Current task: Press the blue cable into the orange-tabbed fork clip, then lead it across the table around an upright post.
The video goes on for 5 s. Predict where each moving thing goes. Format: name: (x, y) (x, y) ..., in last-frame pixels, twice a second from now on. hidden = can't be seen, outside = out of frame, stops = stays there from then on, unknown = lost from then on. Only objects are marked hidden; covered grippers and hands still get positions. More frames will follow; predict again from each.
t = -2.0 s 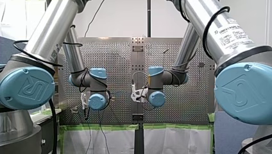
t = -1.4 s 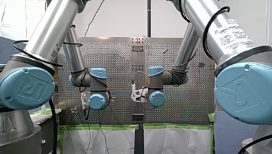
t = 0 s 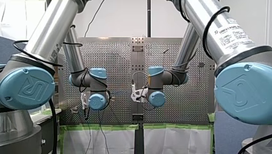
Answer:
robot's left gripper: (107, 94) (107, 94) (107, 94) (107, 94) (107, 94) (107, 94) (107, 94) (103, 101) (105, 102) (106, 98) (102, 93)
robot's right gripper: (146, 91) (146, 91) (146, 91) (146, 91) (146, 91) (146, 91) (146, 91) (145, 99) (147, 110) (147, 101) (141, 94)

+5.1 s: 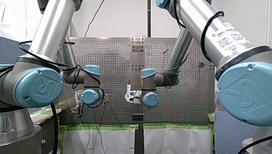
robot's left gripper: (101, 93) (98, 96) (98, 100) (97, 105) (95, 106) (95, 106) (95, 108) (96, 109) (95, 108) (96, 105) (96, 105)
robot's right gripper: (139, 95) (142, 102) (143, 106) (141, 104) (142, 103) (142, 108) (142, 108) (143, 107) (144, 105) (148, 104) (149, 104)

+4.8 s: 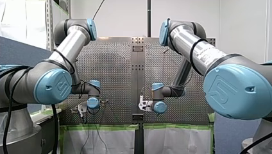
blue cable: (96, 119) (96, 119) (99, 119) (101, 119) stops
robot's left gripper: (97, 104) (96, 106) (96, 110) (97, 110) (99, 105) (100, 105) (102, 105) (104, 105) (108, 103) (108, 100) (107, 100)

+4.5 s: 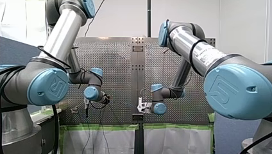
robot's left gripper: (108, 100) (107, 100) (111, 101) (113, 103) (114, 100) (113, 103) (115, 104) (115, 103) (113, 103) (114, 103) (116, 99)

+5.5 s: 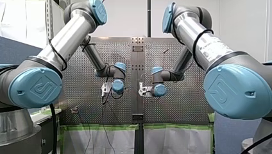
blue cable: (103, 113) (103, 110) (104, 106) (105, 103) (106, 102) (107, 99) (108, 97) (109, 95) (110, 94) stops
robot's left gripper: (120, 90) (124, 85) (126, 74) (127, 70) (128, 66) (129, 59) (131, 53) (133, 50) (135, 46) (138, 40) (142, 40)
robot's right gripper: (149, 93) (150, 78) (151, 71) (152, 66) (153, 58) (153, 52) (155, 47) (158, 43) (162, 38) (166, 39) (170, 39)

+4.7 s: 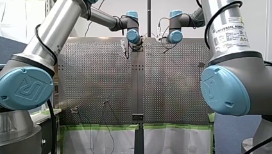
blue cable: (111, 93) (112, 93) (112, 92) (113, 93) (113, 93) (113, 94) (114, 94) (115, 94) (116, 93) (119, 91) (121, 89)
robot's left gripper: (139, 41) (144, 41) (148, 43) (152, 49) (153, 53) (153, 56) (152, 59) stops
robot's right gripper: (167, 39) (172, 39) (177, 39) (182, 39) (186, 43) (186, 49) (186, 56) (186, 64) (188, 72) (192, 82) (196, 89)

